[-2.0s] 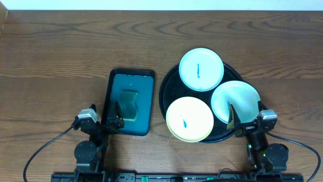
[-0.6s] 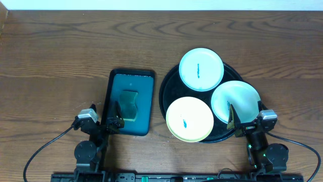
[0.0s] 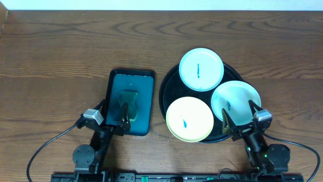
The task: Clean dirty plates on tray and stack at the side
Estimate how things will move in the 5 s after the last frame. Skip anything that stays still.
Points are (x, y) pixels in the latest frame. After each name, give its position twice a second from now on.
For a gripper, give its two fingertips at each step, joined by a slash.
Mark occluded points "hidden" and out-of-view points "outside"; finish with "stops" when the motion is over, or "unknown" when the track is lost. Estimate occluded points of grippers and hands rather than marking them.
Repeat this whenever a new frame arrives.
yellow plate: (190, 119) (190, 119) (190, 119) (190, 119) (190, 119) (190, 119) (190, 119) (190, 119) (190, 116) (191, 111) (193, 111)
light blue plate: (236, 103) (236, 103) (236, 103) (236, 103) (236, 103) (236, 103) (236, 103) (236, 103) (237, 102) (239, 101) (241, 99)
green and yellow sponge: (128, 106) (128, 106) (128, 106) (128, 106) (128, 106) (127, 107) (128, 107) (128, 108) (136, 106) (161, 103) (189, 109)
robot's left gripper: (108, 97)/(129, 103) (109, 89)/(131, 94) (120, 93)/(140, 95) (113, 106)/(131, 101) (122, 101)/(135, 98) (131, 99)/(133, 99) (128, 101)/(137, 99) (130, 102)/(132, 102) (135, 100)/(136, 100) (169, 96)/(171, 96) (202, 108)/(204, 108)
robot's right gripper: (223, 110)/(248, 102) (227, 100)/(254, 91) (218, 91)/(240, 91) (198, 106)/(217, 100) (201, 106)/(218, 103) (201, 107)/(218, 105) (201, 112)/(218, 111) (202, 122)/(215, 122) (208, 119)/(208, 119) (213, 108)/(213, 108) (215, 109)/(215, 109)

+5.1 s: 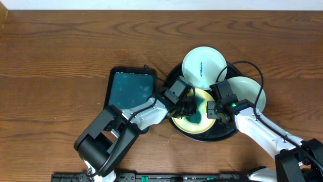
yellow plate: (193, 111) (193, 110) (193, 108) (192, 107) (189, 107) (187, 107) (187, 107) (192, 101) (197, 91) stops
light blue plate: (241, 99) (242, 101) (242, 103) (242, 106) (241, 109) (239, 111) (241, 110) stops
light blue plate: (204, 68) (208, 68) (211, 69) (215, 69) stops
green and yellow sponge: (194, 110) (196, 109) (198, 109) (200, 108) (183, 105) (161, 100) (137, 103) (130, 113) stops
robot's left gripper: (201, 108)/(203, 108) (175, 100)/(176, 100) (197, 98)/(198, 98) (209, 106)/(210, 106) (178, 100)/(179, 100) (164, 96)/(165, 96) (134, 94)/(136, 94) (123, 100)/(143, 98) (122, 94)/(144, 92) stops
robot's right gripper: (215, 109)/(215, 109) (209, 109)/(209, 109) (213, 108)/(213, 108) (214, 108)/(214, 108) (210, 109)/(210, 109) (210, 109)/(210, 109) (209, 110)/(210, 110) (215, 94)/(215, 94) (215, 85)/(215, 85) (209, 88)/(209, 88) (209, 88)/(209, 88)

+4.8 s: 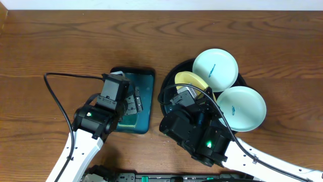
yellow plate: (195, 90) (203, 88) (244, 79) (281, 85) (291, 94) (288, 95) stops
light blue plate: (241, 109) (241, 109) (241, 109) (241, 109) (241, 109) (241, 109) (239, 102) (195, 115) stops
green and yellow sponge: (129, 113) (129, 113) (129, 113) (129, 113) (129, 113) (129, 113) (129, 113) (129, 113) (129, 113) (130, 111) (132, 107)
robot's left gripper: (122, 94)/(144, 92) (122, 94)/(144, 92) (122, 94)/(144, 92) (122, 94)/(144, 92) (122, 94)/(144, 92) (122, 94)/(144, 92) (122, 94)/(144, 92) (122, 94)/(144, 92) (124, 98)/(146, 96) (134, 108)/(137, 108) (138, 102)/(139, 102)
robot's right gripper: (209, 88)/(209, 88) (210, 87)/(210, 87) (251, 78)/(251, 78) (319, 101)/(319, 101) (303, 83)/(310, 95) (264, 109)/(275, 116) (261, 110)/(261, 110) (218, 113)/(219, 113) (221, 89)/(230, 89) (220, 92)/(228, 92) (219, 92)/(226, 92)

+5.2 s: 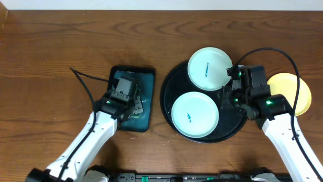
light blue plate: (195, 115) (195, 115) (194, 114) (196, 110) (197, 107) (197, 106) (198, 107) (198, 107) (196, 105) (193, 104) (193, 102)
light blue plate: (210, 69) (210, 69) (212, 69) (217, 69) (221, 70) (223, 70) (223, 69) (223, 69) (224, 71) stops
green and yellow sponge: (133, 105) (146, 104) (164, 106) (187, 108) (188, 104) (186, 102) (192, 103) (196, 102) (197, 99) (198, 96) (189, 97)
robot's left gripper: (138, 98)/(139, 98) (141, 101)/(143, 101) (172, 103)/(173, 103) (198, 107)/(200, 107) (198, 105)/(200, 105) (181, 96)/(182, 96) (202, 100)/(203, 100) (211, 102)/(212, 102) (206, 106)/(207, 106) (180, 96)/(182, 96) (177, 91)/(178, 92)
robot's right gripper: (219, 93)/(226, 93) (219, 100)/(226, 100) (213, 107)/(214, 107) (217, 109)/(217, 109) (219, 109)/(219, 109) (216, 110)/(216, 110) (219, 108)/(219, 108) (221, 108)/(221, 108) (220, 108)/(220, 108) (215, 109)/(215, 109) (214, 108)/(214, 108)

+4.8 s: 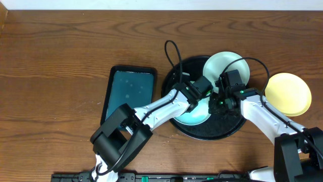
light blue plate: (191, 103) (199, 100) (206, 97) (209, 95) (208, 96) (205, 93) (203, 93) (201, 93) (201, 92) (226, 90) (260, 90)
green and yellow sponge: (198, 95) (170, 101) (142, 108) (131, 111) stops
robot's left gripper: (178, 94)/(179, 94) (154, 82)/(156, 82) (132, 99)/(141, 98) (129, 91)/(146, 88) (126, 93)/(146, 89) stops
robot's right gripper: (213, 108)/(213, 108) (216, 106)/(217, 106) (222, 100)/(222, 100) (230, 86)/(230, 86) (223, 87)/(223, 87) (217, 83)/(217, 83) (212, 85)/(212, 85) (208, 86)/(208, 86) (207, 84)/(207, 84) (216, 81)/(216, 81) (282, 76)/(282, 76)

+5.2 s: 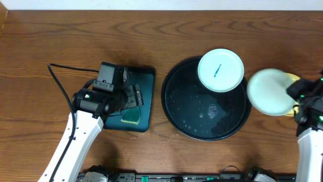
light blue plate: (273, 92) (286, 94) (289, 94) stops
light blue plate: (221, 70) (221, 70) (221, 70) (220, 71) (209, 85) (201, 98) (200, 102) stops
robot's left gripper: (126, 93)/(147, 90) (126, 93)/(147, 90) (126, 93)/(147, 90) (126, 93)/(147, 90) (126, 93)/(147, 90) (126, 93)/(147, 90) (125, 92)/(146, 89) (130, 103)/(143, 100) (138, 103)/(139, 102) (131, 104)/(144, 101) (139, 109)/(140, 109)
robot's right gripper: (305, 83)/(305, 83) (297, 81)/(301, 85) (235, 66)/(250, 68) (240, 69)/(240, 69) (236, 80)/(236, 80) (220, 98)/(224, 98) (222, 91)/(231, 91) stops

